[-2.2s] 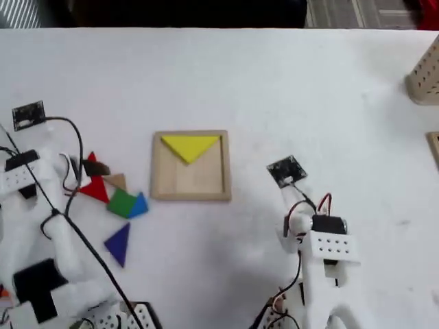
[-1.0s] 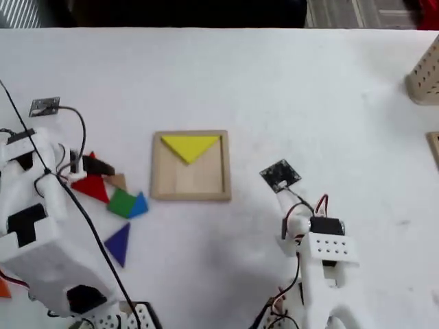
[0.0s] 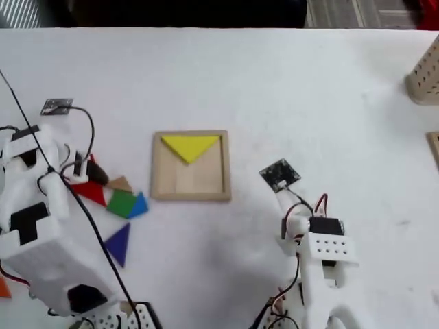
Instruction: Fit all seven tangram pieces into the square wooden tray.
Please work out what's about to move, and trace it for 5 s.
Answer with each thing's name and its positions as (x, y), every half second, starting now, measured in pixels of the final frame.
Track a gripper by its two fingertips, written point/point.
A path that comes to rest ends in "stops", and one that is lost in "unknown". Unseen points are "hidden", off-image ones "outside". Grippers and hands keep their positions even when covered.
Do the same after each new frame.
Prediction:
red triangle: (89, 181) (89, 181) (89, 181) (87, 181) (82, 180) (82, 180) (82, 179) (83, 179) (85, 176) (87, 169) (88, 162)
left gripper: (77, 168)/(108, 182) (73, 171)/(116, 180) (70, 173)/(112, 183) (71, 172)/(112, 185) (70, 170)/(108, 185) (63, 165)/(101, 173) (66, 165)/(102, 172) (72, 168)/(109, 180) (75, 166)/(111, 177) (75, 160)/(110, 170) (74, 153)/(110, 163)

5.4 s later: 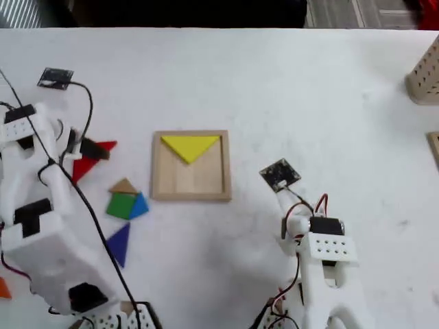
red triangle: (89, 156) (101, 148) (112, 140) (113, 127) (113, 127) (113, 127) (113, 127) (113, 127) (108, 137) (106, 140) (106, 141)
left gripper: (74, 148)/(109, 157) (84, 144)/(107, 158) (94, 139)/(105, 159) (92, 132)/(97, 149) (82, 113)/(88, 132) (105, 116)/(112, 131) (108, 117)/(114, 133) (110, 118)/(115, 135) (102, 124)/(109, 141) (90, 126)/(102, 148) (94, 141)/(129, 148)

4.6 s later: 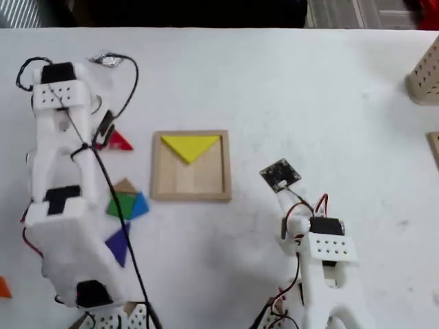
left gripper: (88, 126)/(100, 149) (95, 145)/(136, 148) (95, 146)/(131, 119) (98, 155)/(134, 136) (97, 146)/(132, 121) (96, 144)/(132, 125) (96, 144)/(131, 125) (96, 144)/(131, 125) (95, 144)/(128, 128) (93, 143)/(125, 132) (91, 140)/(124, 125)

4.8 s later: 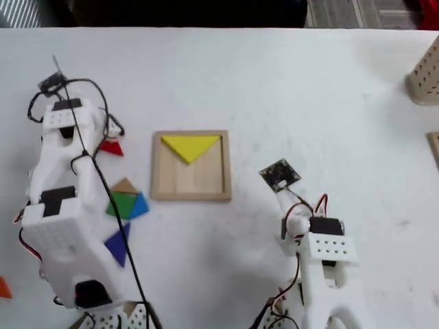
red triangle: (100, 140) (100, 139) (100, 134) (96, 133) (91, 133) (85, 132) (73, 113) (75, 117) (74, 154) (72, 165) (71, 171)
left gripper: (93, 143)/(123, 134) (91, 139)/(129, 119) (86, 134)/(118, 119) (85, 134)/(113, 122) (85, 135)/(110, 125) (83, 134)/(106, 126) (65, 119)/(81, 100) (70, 125)/(85, 106) (71, 136)/(88, 123) (68, 141)/(86, 141) (58, 160)/(78, 156)

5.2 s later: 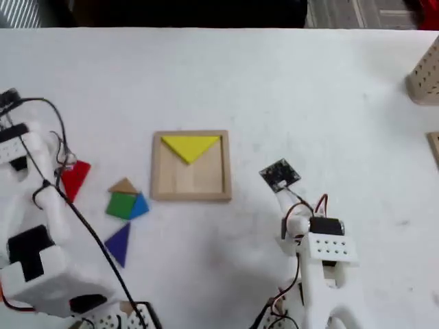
left gripper: (52, 171)/(74, 160) (56, 175)/(89, 162) (58, 173)/(90, 159) (59, 171)/(92, 156) (59, 169)/(92, 154) (58, 168)/(90, 156) (64, 168)/(99, 160) (66, 170)/(110, 159) (68, 175)/(109, 162) (68, 176)/(107, 166) (67, 177)/(106, 168)

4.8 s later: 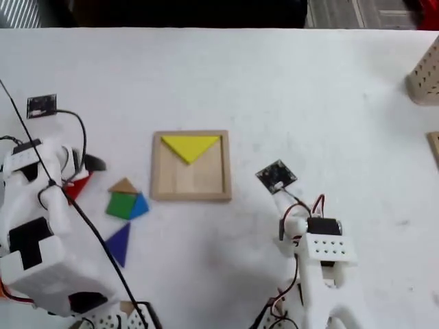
red triangle: (72, 177) (72, 177) (76, 176) (78, 176) (78, 176) (79, 177) (82, 175) (82, 174) (82, 175) (83, 166) (84, 155)
left gripper: (67, 177)/(106, 167) (67, 177)/(106, 168) (67, 171)/(102, 167) (75, 172)/(111, 173) (74, 173)/(109, 173) (74, 174)/(110, 176) (72, 168)/(109, 168) (78, 168)/(113, 168) (78, 172)/(112, 172) (77, 166)/(105, 168) (75, 158)/(97, 160)

